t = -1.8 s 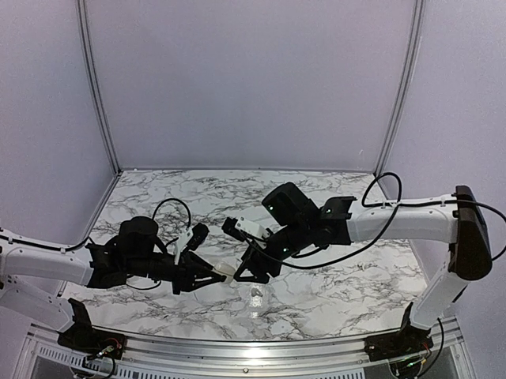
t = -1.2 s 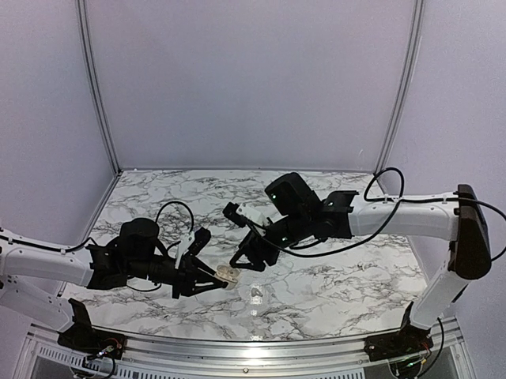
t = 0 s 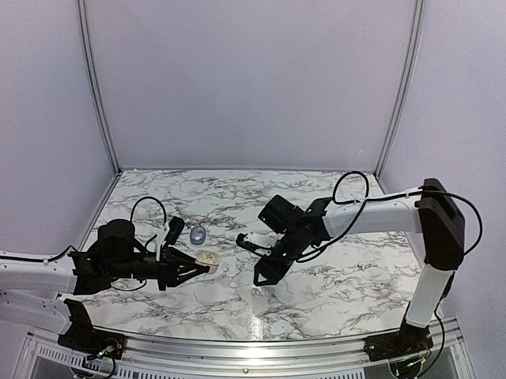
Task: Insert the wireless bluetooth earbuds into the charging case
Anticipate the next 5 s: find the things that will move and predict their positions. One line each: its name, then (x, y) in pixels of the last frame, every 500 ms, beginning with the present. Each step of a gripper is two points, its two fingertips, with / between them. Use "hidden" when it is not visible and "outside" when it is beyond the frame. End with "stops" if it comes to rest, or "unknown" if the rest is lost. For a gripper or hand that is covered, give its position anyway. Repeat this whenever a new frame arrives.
cream charging case: (207, 261) (194, 246) (194, 249) (194, 250) (194, 251) (195, 252) (195, 252) (197, 250) (206, 254) (211, 259) (213, 261)
white earbud: (256, 293) (256, 293) hidden hidden hidden hidden hidden hidden hidden hidden (208, 262)
robot's left gripper: (201, 264)/(203, 269) (188, 250)/(191, 253) (187, 253)/(191, 256) (187, 253)/(191, 256) (188, 255)/(191, 258) (188, 256)/(191, 258) (188, 256)/(192, 259) (190, 254)/(193, 257) (201, 260)/(203, 267) (207, 261)/(208, 270) (211, 260)/(211, 270)
robot's right gripper: (256, 285)/(264, 274) (248, 291)/(254, 280) (254, 296)/(258, 285) (254, 295)/(256, 290) (281, 307)/(283, 302) (281, 310)/(284, 302) (282, 307)/(284, 302) (268, 269)/(271, 264) (242, 238)/(245, 232) (219, 254)/(222, 246) (211, 263)/(214, 255)

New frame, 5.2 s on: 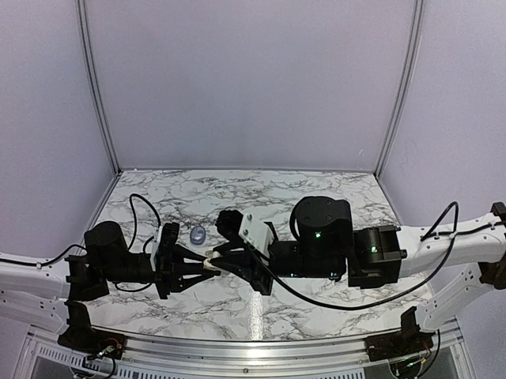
cream charging case: (213, 261) (218, 263) (221, 265) (221, 267) (221, 268) (222, 266) (225, 259) (226, 250) (225, 250) (225, 250) (224, 246)
robot's left gripper: (213, 264)/(213, 273) (217, 264)/(216, 273) (218, 266)/(217, 275) (218, 269)/(217, 277) (219, 269)/(218, 277) (219, 268)/(218, 277) (221, 258)/(222, 266) (221, 252)/(223, 259) stops
robot's right gripper: (212, 261)/(214, 253) (210, 258)/(213, 250) (210, 259)/(212, 251) (208, 261)/(211, 253) (207, 265)/(210, 253) (207, 266)/(212, 250) (211, 261)/(219, 237) (206, 245)/(228, 214) (210, 245)/(232, 218) (212, 242)/(235, 218) (215, 249)/(235, 224)

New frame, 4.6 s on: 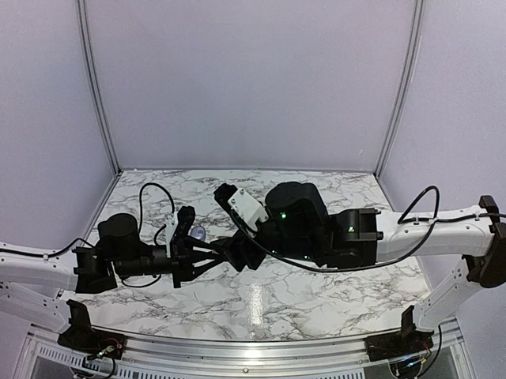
cream charging case: (225, 249) (223, 245) (221, 240) hidden hidden hidden (219, 240) stops
robot's left gripper: (220, 251)/(223, 258) (219, 251)/(221, 257) (215, 243)/(219, 250) stops
robot's right gripper: (212, 245)/(234, 219) (219, 249)/(239, 224) (215, 242)/(238, 216) (204, 235)/(231, 212) (205, 234)/(232, 212) (209, 238)/(237, 217) (214, 241)/(241, 220) (222, 249)/(244, 224) (237, 236)/(245, 224) (222, 239)/(224, 236) (219, 239)/(222, 236)

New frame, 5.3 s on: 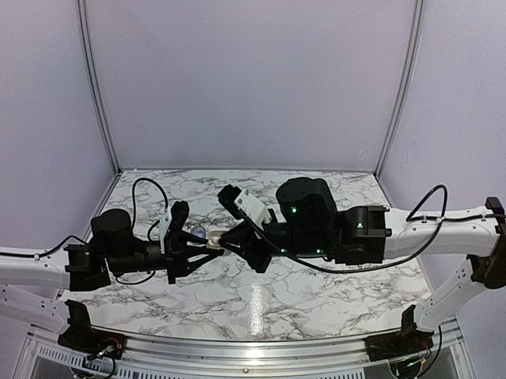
robot's right gripper: (221, 241)/(224, 238) (224, 241)/(229, 235) (278, 215)/(293, 207) (347, 251)/(362, 254) (351, 258)/(371, 262) (355, 259)/(372, 262) (354, 261)/(366, 263) (348, 260)/(356, 263) (328, 259)/(332, 261) (300, 263)/(306, 265) (308, 256)/(317, 256)

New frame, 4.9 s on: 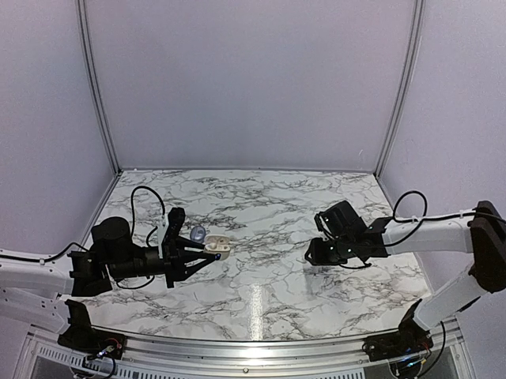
cream charging case: (217, 247) (217, 246) (217, 246) (217, 246) (216, 246) (216, 246) (214, 251) (213, 263) (214, 269) stops
white earbud: (212, 246) (211, 246) (211, 245) (211, 245) (211, 245) (210, 244) (209, 251) (207, 262) (209, 267) stops
robot's left gripper: (211, 250)/(213, 257) (211, 250)/(213, 256) (210, 249)/(213, 256) (210, 249)/(213, 256) (210, 249)/(213, 255) (210, 248)/(212, 255) (208, 256)/(210, 263) (207, 265)/(207, 273) (209, 270)/(207, 278) stops
robot's right gripper: (306, 256)/(316, 256) (305, 258)/(312, 258) (304, 262)/(310, 262) (301, 260)/(307, 260) (299, 256)/(305, 256) (301, 256)/(304, 256) (300, 243)/(303, 242) (269, 211)/(273, 206) (241, 255)/(244, 248) (234, 257)/(236, 251) (231, 260)/(232, 253)

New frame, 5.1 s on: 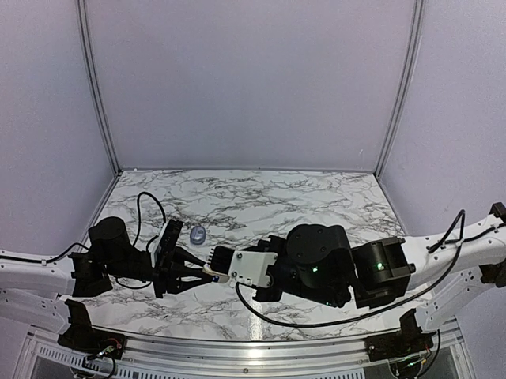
cream charging case: (217, 269) (218, 270) (219, 271) (219, 270) (220, 268) hidden (217, 263) (217, 263) (218, 259) (218, 257) hidden
white earbud: (211, 267) (212, 267) (213, 268) (213, 268) (213, 265) hidden (211, 261) (211, 261) (211, 257) hidden hidden
robot's left gripper: (212, 270)/(211, 278) (213, 270)/(212, 278) (213, 271)/(212, 279) (214, 273)/(213, 280) (214, 268)/(214, 276) (214, 267)/(213, 275) (212, 265)/(211, 273) (212, 265)/(211, 273) (213, 259)/(212, 266) (214, 255)/(214, 262) (222, 250)/(223, 255)
robot's right gripper: (230, 260)/(232, 254) (227, 265)/(228, 258) (226, 269)/(227, 262) (224, 275)/(225, 267) (222, 283)/(224, 267) (220, 285)/(232, 237) (229, 284)/(239, 233) (227, 290)/(236, 245) (222, 293)/(227, 253) (220, 288)/(226, 245) (221, 276)/(228, 239)

